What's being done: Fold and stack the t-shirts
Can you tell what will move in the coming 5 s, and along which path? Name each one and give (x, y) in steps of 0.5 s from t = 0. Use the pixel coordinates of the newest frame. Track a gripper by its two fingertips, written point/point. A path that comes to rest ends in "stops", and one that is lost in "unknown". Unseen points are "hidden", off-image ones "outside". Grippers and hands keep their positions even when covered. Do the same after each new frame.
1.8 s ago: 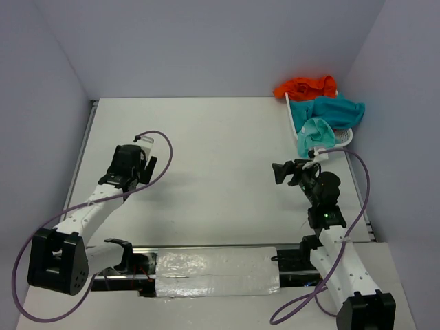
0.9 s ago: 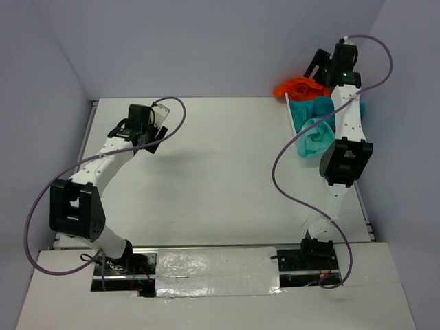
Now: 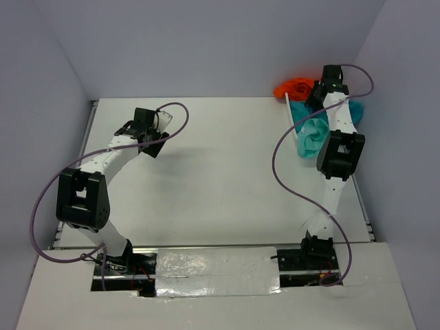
teal t-shirt: (325, 112) (316, 93) (251, 84) (204, 142) (184, 168) (184, 169) (187, 165) (197, 141) (216, 114) (225, 120) (213, 146)
robot's left gripper: (140, 142)/(154, 151) (140, 139)/(155, 148) (127, 116)/(145, 121) (96, 107)/(117, 109) (142, 151)/(154, 158) (166, 183)/(176, 195) (168, 186)/(168, 186) (155, 113)/(155, 113) (109, 64)/(109, 64) (127, 74)/(127, 74) (139, 89)/(158, 99)
robot's right gripper: (305, 106)/(308, 107) (323, 68)/(323, 68) (274, 29)/(274, 29) (187, 123)/(204, 120) (211, 149)/(217, 148) (210, 169)/(220, 167) (214, 172)/(214, 172) (248, 129)/(248, 129) (281, 89)/(281, 89) (309, 64)/(309, 64) (240, 115)/(240, 115)

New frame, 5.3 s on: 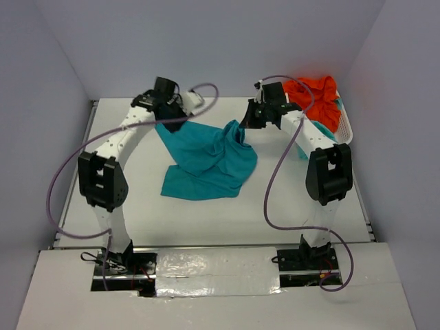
teal t-shirt: (207, 161) (206, 160) (206, 160) (212, 147) (220, 134) (224, 125) (224, 127) (217, 147) (214, 153) (214, 147) (213, 137)
robot's left gripper: (177, 124)/(181, 129) (195, 166)/(197, 172) (199, 165)/(203, 173) (196, 172)/(196, 172) (179, 107)/(179, 107) (151, 32)/(151, 32) (151, 170)/(152, 188) (138, 167)/(150, 177) (146, 196)/(162, 197) (158, 195)/(158, 195) (156, 194)/(156, 194)
robot's right gripper: (241, 126)/(241, 126) (247, 138)/(247, 138) (250, 137)/(250, 137) (253, 136)/(253, 136) (266, 107)/(266, 107) (294, 46)/(294, 46) (246, 199)/(265, 195) (265, 175)/(279, 180) (269, 187)/(282, 193) (274, 186)/(292, 194) (271, 191)/(271, 191)

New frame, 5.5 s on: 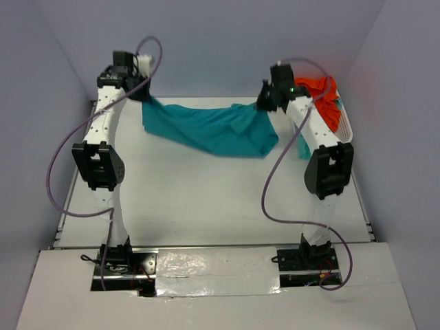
teal t-shirt: (212, 129) (206, 74) (205, 147) (202, 162) (201, 165) (200, 167) (200, 167) (200, 167) (200, 166) (204, 157) (205, 155)
robot's left gripper: (149, 100)/(149, 100) (125, 55)/(125, 55) (133, 180)/(133, 180) (125, 198)/(125, 198) (109, 183)/(121, 192) (122, 185)/(123, 201) (128, 199)/(127, 209) (128, 207)/(126, 218) (127, 204)/(127, 204) (132, 169)/(132, 169) (135, 170)/(135, 170)
robot's right gripper: (256, 108)/(256, 108) (273, 67)/(273, 67) (256, 183)/(256, 183) (254, 199)/(254, 199) (254, 205)/(254, 205) (252, 203)/(252, 203) (251, 202)/(251, 202) (251, 203)/(251, 203) (252, 202)/(252, 202) (256, 171)/(256, 171) (258, 160)/(258, 160)

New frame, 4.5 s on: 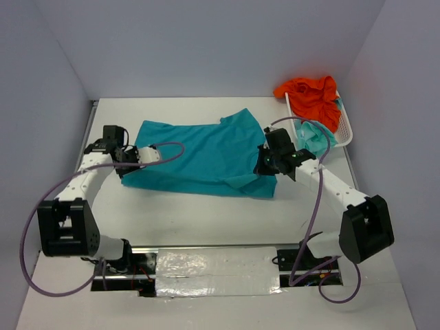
teal t-shirt: (204, 157) (205, 155) (205, 154) (205, 153) (205, 154) (204, 155) (201, 176) (202, 180) stops
robot's left gripper: (132, 170)/(132, 170) (135, 170)/(135, 170) (133, 167)/(135, 169) (121, 145)/(135, 153) (127, 175)/(139, 181) (132, 181)/(132, 181) (113, 201)/(130, 211) (114, 134)/(132, 140) (125, 149)/(142, 150) (134, 148)/(142, 148) (139, 149)/(139, 149)
robot's right gripper: (255, 171)/(255, 171) (258, 161)/(258, 161) (256, 155)/(258, 155) (253, 147)/(271, 148) (262, 179)/(278, 183) (270, 184)/(270, 184) (270, 200)/(283, 206) (249, 109)/(264, 112) (234, 125)/(245, 129) (232, 133)/(232, 133) (234, 135)/(234, 135)

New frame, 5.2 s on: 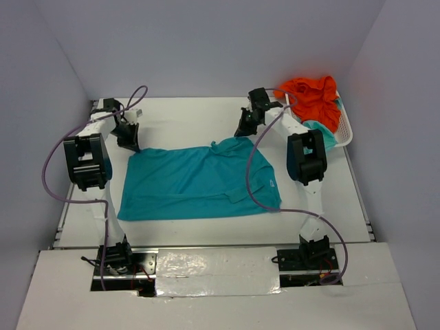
teal t-shirt: (202, 182) (202, 186) (202, 190) stops
robot's left gripper: (139, 151)/(139, 151) (129, 164)/(129, 164) (127, 175)/(127, 175) (126, 188)/(128, 190) (115, 156)/(127, 165) (124, 172)/(135, 177) (130, 175)/(130, 175) (124, 155)/(133, 159) (127, 170)/(133, 177) (132, 186)/(136, 193) (134, 187)/(134, 187)
robot's right gripper: (236, 135)/(236, 135) (254, 161)/(254, 161) (258, 178)/(258, 178) (257, 179)/(261, 180) (255, 166)/(265, 169) (256, 167)/(263, 169) (268, 175)/(268, 175) (262, 169)/(273, 172) (253, 171)/(265, 173) (249, 185)/(261, 186) (256, 188)/(256, 188)

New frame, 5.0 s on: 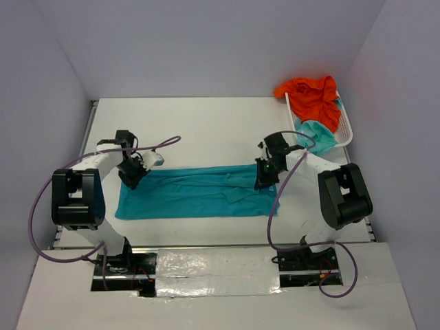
teal t-shirt: (199, 192) (198, 178) (198, 184) (198, 187) stops
robot's left gripper: (135, 188)/(135, 188) (134, 140)/(134, 140) (129, 158)/(129, 158) (128, 188)/(128, 188) (135, 124)/(144, 133) (218, 158)/(223, 165) (225, 165)/(230, 170) (230, 178)/(230, 178) (230, 172)/(230, 172) (227, 163)/(227, 163) (226, 164)/(226, 164)
robot's right gripper: (256, 188)/(256, 188) (256, 141)/(256, 141) (261, 164)/(261, 164) (256, 186)/(256, 186) (249, 191)/(260, 192) (255, 182)/(263, 185) (254, 182)/(261, 186) (255, 183)/(258, 185) (260, 182)/(260, 182) (260, 167)/(260, 167) (258, 164)/(258, 164)

